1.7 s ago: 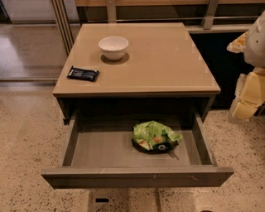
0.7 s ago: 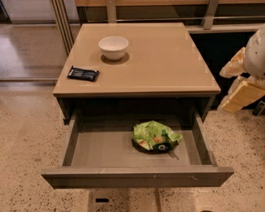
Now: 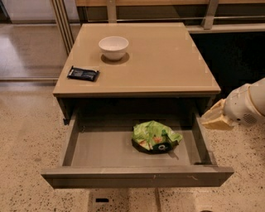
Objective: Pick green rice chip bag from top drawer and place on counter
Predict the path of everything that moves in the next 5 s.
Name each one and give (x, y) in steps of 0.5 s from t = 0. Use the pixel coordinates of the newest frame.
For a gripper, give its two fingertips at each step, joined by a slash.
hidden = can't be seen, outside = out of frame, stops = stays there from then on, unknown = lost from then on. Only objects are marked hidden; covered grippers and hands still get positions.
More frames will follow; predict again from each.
robot gripper with yellow fingers: (201, 119)/(202, 124) (200, 119)/(201, 124) (194, 125)/(195, 129) (187, 133)/(189, 137) (183, 138)/(185, 144) (183, 130)/(183, 159) (183, 128)/(180, 163) (177, 125)/(174, 158) (173, 129)/(170, 150) (170, 133)/(168, 142) (171, 134)/(169, 141)

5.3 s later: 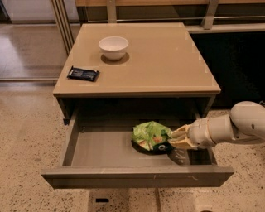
green rice chip bag: (155, 137) (153, 134) (149, 125) (145, 104) (147, 71) (149, 68) (156, 60) (164, 59) (164, 63) (162, 66) (160, 67)
robot gripper with yellow fingers: (171, 134)/(169, 141) (167, 126)/(165, 133) (163, 111)/(160, 118) (161, 86)/(157, 95) (161, 47)/(157, 57) (164, 45)/(160, 54) (171, 38)/(168, 47) (179, 38)/(176, 47) (179, 44)/(176, 52) (178, 50)/(175, 58) (178, 52)/(174, 60)

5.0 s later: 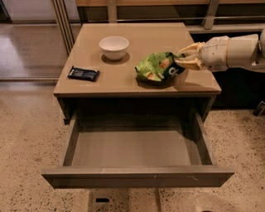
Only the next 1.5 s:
robot gripper with yellow fingers: (178, 52)/(174, 60) (177, 52)/(174, 61) (184, 42)/(175, 73) (190, 31)/(177, 84)

